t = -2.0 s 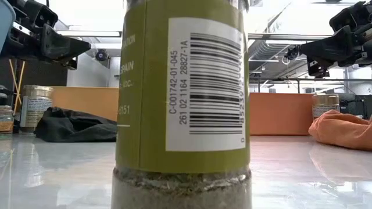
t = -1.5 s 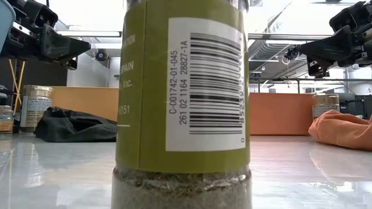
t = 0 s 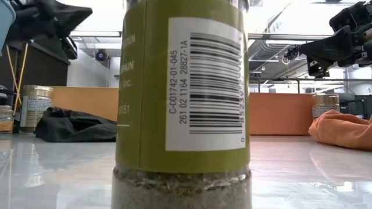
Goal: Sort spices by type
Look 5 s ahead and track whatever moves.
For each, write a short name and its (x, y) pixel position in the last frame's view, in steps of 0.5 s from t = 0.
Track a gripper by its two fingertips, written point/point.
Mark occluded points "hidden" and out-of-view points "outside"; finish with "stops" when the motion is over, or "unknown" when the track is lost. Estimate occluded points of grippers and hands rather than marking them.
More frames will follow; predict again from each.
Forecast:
robot's left gripper: (94, 11)/(94, 11) (147, 26)/(147, 26) (140, 44)/(140, 44) (75, 49)/(77, 41) (44, 63)/(61, 67) (42, 68)/(56, 72) (58, 73)/(58, 73) (52, 82)/(52, 82) (40, 86)/(40, 86) (56, 81)/(56, 81) (77, 64)/(77, 64)

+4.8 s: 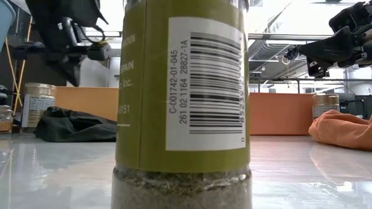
gold-lidded spice jar: (39, 108) (36, 108) (34, 109) (42, 118) (46, 121) (48, 121) (44, 121) (49, 121) (46, 121) (46, 121) (51, 120)
robot's left gripper: (78, 84)/(78, 84) (65, 72)/(65, 72) (38, 83)/(38, 83) (52, 90)/(52, 90) (70, 68)/(70, 68) (72, 52)/(70, 50) (75, 74)/(67, 70) (82, 86)/(65, 83) (57, 90)/(32, 86) (63, 110)/(38, 111) (59, 120)/(34, 122)

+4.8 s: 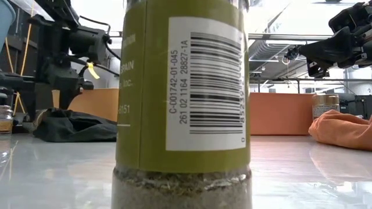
gold-lidded spice jar: (48, 121) (55, 118) (63, 115) (71, 111) (71, 85) hidden hidden hidden hidden hidden hidden
blue bin: (3, 26) (3, 26) (3, 26) (3, 26) (3, 26) (3, 26) (3, 26) (5, 34) (8, 53) (9, 61) (9, 61)
robot's left gripper: (56, 119)/(29, 121) (62, 123)/(38, 126) (67, 123)/(46, 126) (84, 106)/(69, 109) (107, 52)/(95, 44) (133, 48)/(136, 43) (111, 86)/(119, 84) (117, 100)/(127, 97) (117, 104)/(128, 101) stops

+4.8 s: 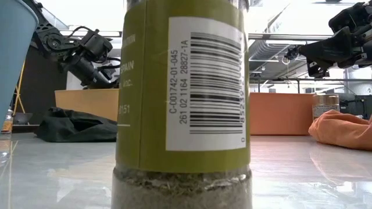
robot's left gripper: (117, 104)/(129, 101) (117, 104)/(131, 101) (126, 87)/(139, 80) (130, 65)/(139, 52) (114, 82)/(115, 82) (109, 98)/(109, 98) (119, 100)/(119, 100) (120, 94)/(120, 94) (79, 80)/(79, 80) (27, 84)/(27, 84) (19, 92)/(19, 92)

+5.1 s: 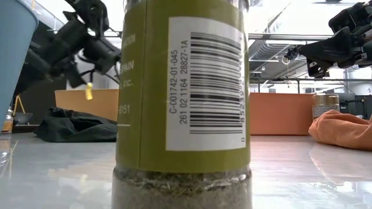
small jar of orange spice: (4, 120) (4, 120) (4, 120) (4, 120) (4, 120) (4, 120) (4, 120) (6, 120) (25, 120) (60, 120) (96, 120)
black cloth: (78, 125) (78, 125) (78, 125) (78, 125) (78, 125) (78, 125) (78, 125) (78, 125) (78, 125) (85, 126) (95, 127)
robot's left gripper: (7, 93)/(7, 93) outside outside (3, 100)/(3, 100) (5, 100)/(5, 100) (0, 98)/(0, 98) outside outside (3, 105)/(3, 105) (62, 108)/(62, 108) (101, 89)/(101, 89)

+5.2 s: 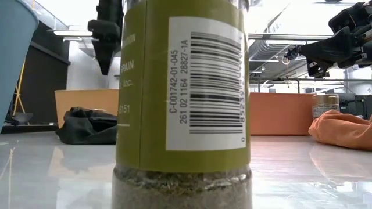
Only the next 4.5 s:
small jar of orange spice: (96, 120) (96, 120) (96, 120) hidden hidden (44, 40) hidden hidden hidden hidden
blue bin: (9, 61) (9, 61) (9, 61) (9, 61) (9, 61) (9, 61) (9, 61) (9, 61) (9, 61) (14, 69)
robot's left gripper: (104, 75)/(104, 75) (86, 90)/(89, 88) (93, 105)/(104, 106) (93, 116)/(107, 120) (96, 112)/(101, 113) (75, 66)/(73, 62) outside outside outside outside

